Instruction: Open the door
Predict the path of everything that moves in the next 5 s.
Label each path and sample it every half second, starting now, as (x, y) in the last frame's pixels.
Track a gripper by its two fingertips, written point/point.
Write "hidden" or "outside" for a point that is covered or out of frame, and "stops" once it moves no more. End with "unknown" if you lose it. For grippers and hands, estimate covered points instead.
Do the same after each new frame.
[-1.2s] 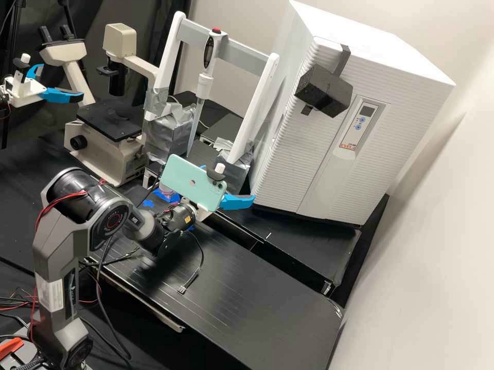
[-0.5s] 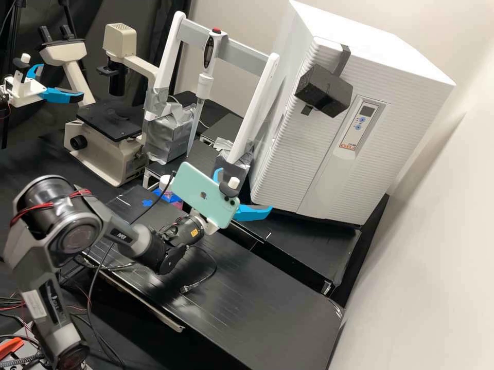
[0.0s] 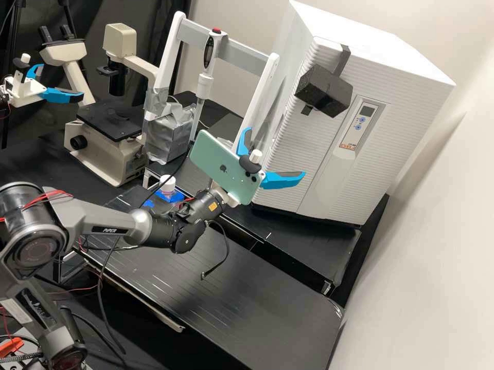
white ribbed incubator door: (346, 134) (346, 134) (346, 134) (346, 134) (346, 134) (346, 134) (346, 134) (346, 135) (349, 139) (353, 144) (357, 150)
right gripper with blue fingers: (252, 126)/(306, 173) (258, 111)/(313, 153) (266, 116)/(316, 156) (276, 119)/(316, 153) (283, 123)/(313, 148) (287, 125)/(306, 140) (287, 125)/(305, 139) (287, 127)/(301, 138) (291, 139)/(302, 149) (296, 153)/(305, 162) (302, 168)/(307, 175)

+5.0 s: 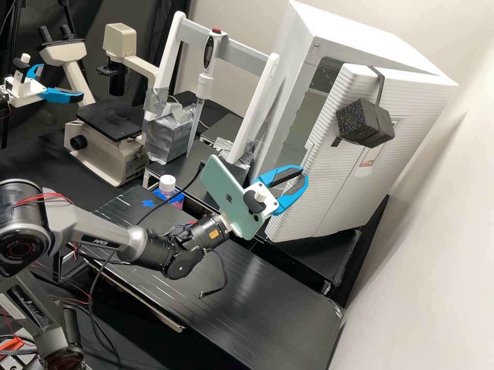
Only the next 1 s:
white ribbed incubator door: (357, 150) (363, 154) (366, 157)
right gripper with blue fingers: (302, 168)/(307, 175) (236, 133)/(252, 143) (197, 113)/(218, 123)

